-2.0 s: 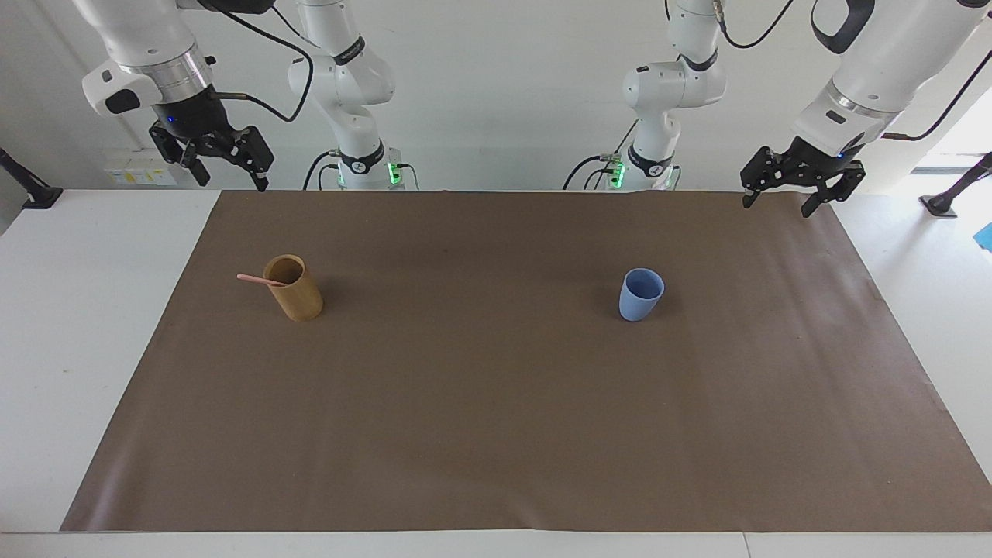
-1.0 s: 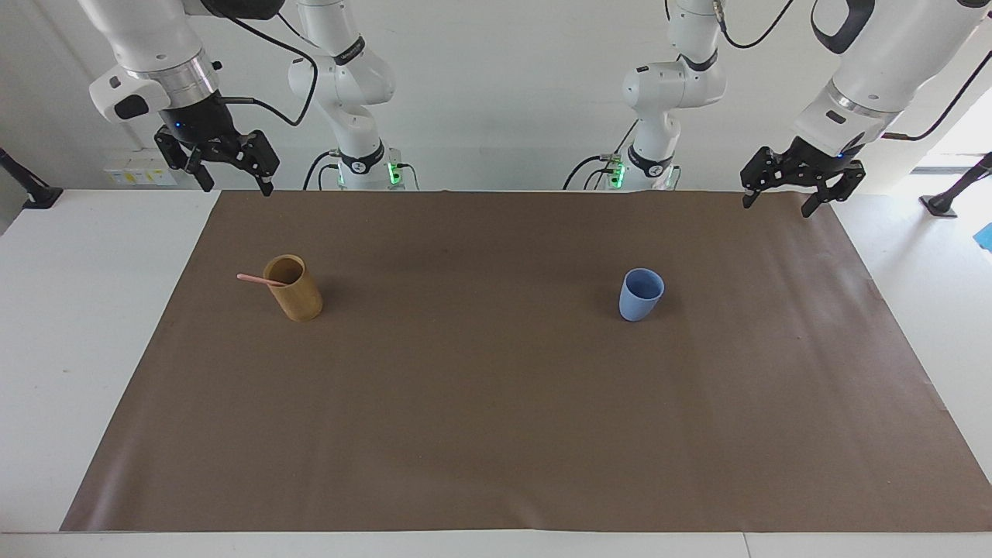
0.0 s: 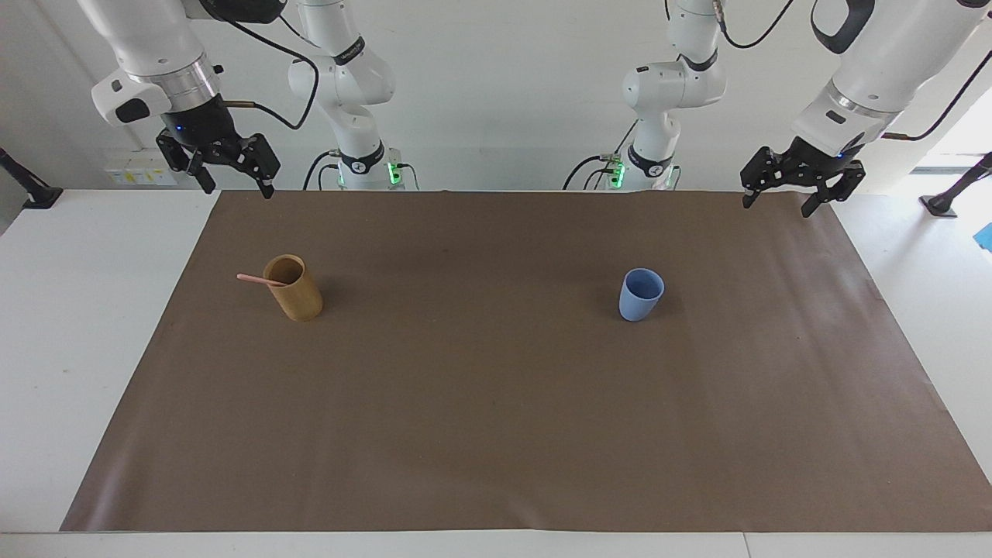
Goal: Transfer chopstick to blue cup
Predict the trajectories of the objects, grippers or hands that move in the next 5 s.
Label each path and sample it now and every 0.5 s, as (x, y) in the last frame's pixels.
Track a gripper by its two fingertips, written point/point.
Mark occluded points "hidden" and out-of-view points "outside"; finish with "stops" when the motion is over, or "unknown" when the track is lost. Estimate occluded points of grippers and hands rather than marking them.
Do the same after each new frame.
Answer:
blue cup: (640, 295) (640, 295) (640, 295) (640, 295) (640, 295) (640, 295) (640, 295) (640, 295) (636, 296) (567, 283) (528, 283)
robot's left gripper: (750, 204)/(806, 212) (750, 204)/(806, 212) (750, 204)/(806, 212) (761, 206)/(814, 208) (756, 206)/(809, 209) (707, 250)/(754, 249) (660, 279)/(702, 276) (647, 294)/(677, 292) (655, 296)/(657, 296) (586, 281)/(589, 281) (534, 285)/(536, 286)
robot's right gripper: (213, 190)/(268, 195) (213, 190)/(268, 195) (213, 190)/(268, 195) (213, 190)/(268, 195) (213, 190)/(268, 195) (213, 190)/(268, 195) (213, 190)/(268, 195) (212, 190)/(267, 195) (208, 190)/(263, 195) (205, 238)/(258, 244) (210, 275)/(258, 280)

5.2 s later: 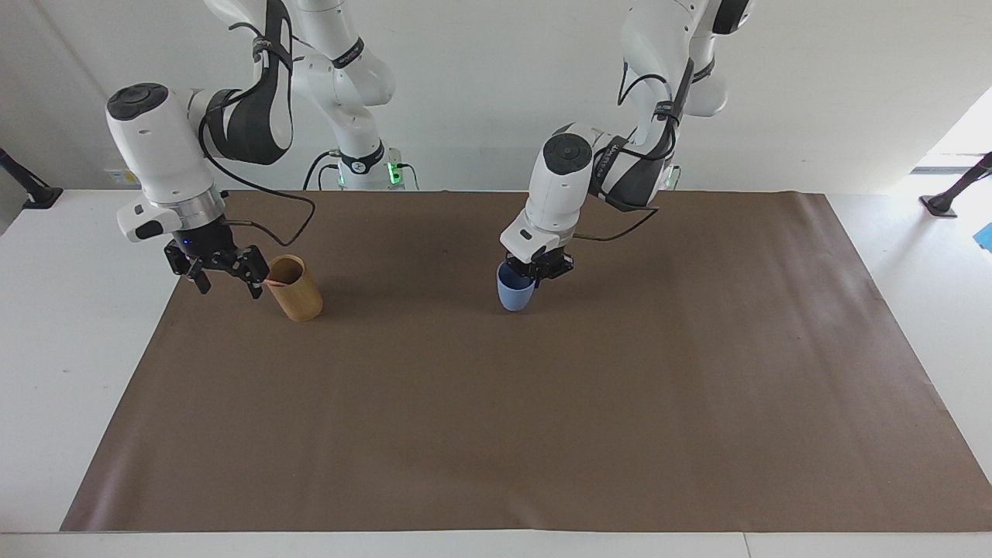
pink chopstick: (276, 284) (276, 284) (276, 284) (264, 276) (266, 246) (354, 242) (460, 251) (490, 262) (499, 276) stops
robot's left gripper: (532, 287)/(534, 287) (527, 289)/(532, 289) (519, 288)/(556, 290) (606, 286)/(652, 284) (707, 259)/(758, 262) (744, 207)/(798, 210) (758, 190)/(814, 192) stops
robot's right gripper: (208, 291)/(257, 296) (226, 288)/(263, 290) (242, 282)/(247, 282) (225, 270)/(230, 270) (208, 225)/(213, 226) (330, 219)/(333, 221) (420, 231)/(423, 233) (455, 241)/(459, 243) (470, 257)/(474, 259) (465, 254)/(486, 263) (412, 248)/(448, 265)

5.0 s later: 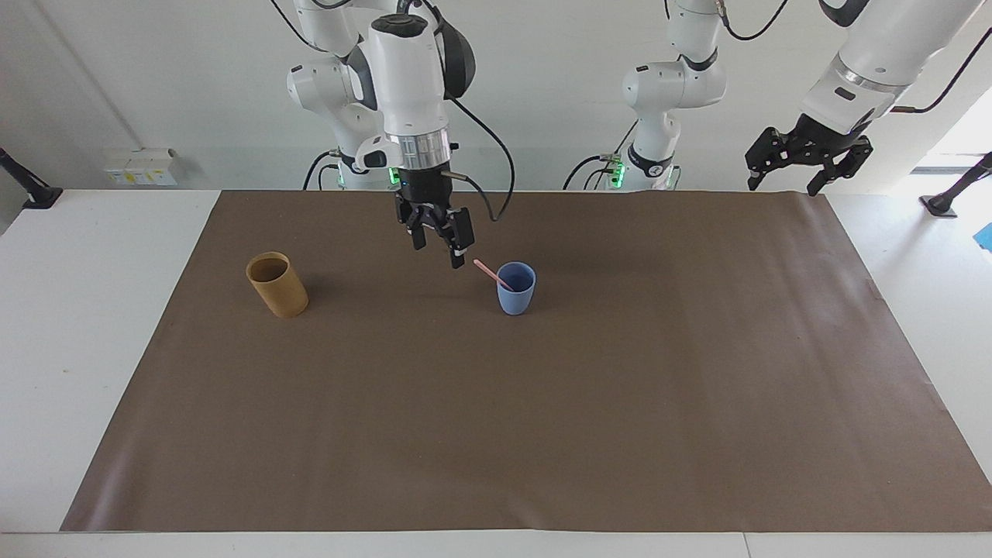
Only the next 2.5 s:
robot's right gripper: (418, 249)/(453, 266) (317, 224)/(367, 235) (257, 207)/(314, 210) (239, 213)/(294, 218) (248, 204)/(301, 209) (245, 215)/(299, 219)

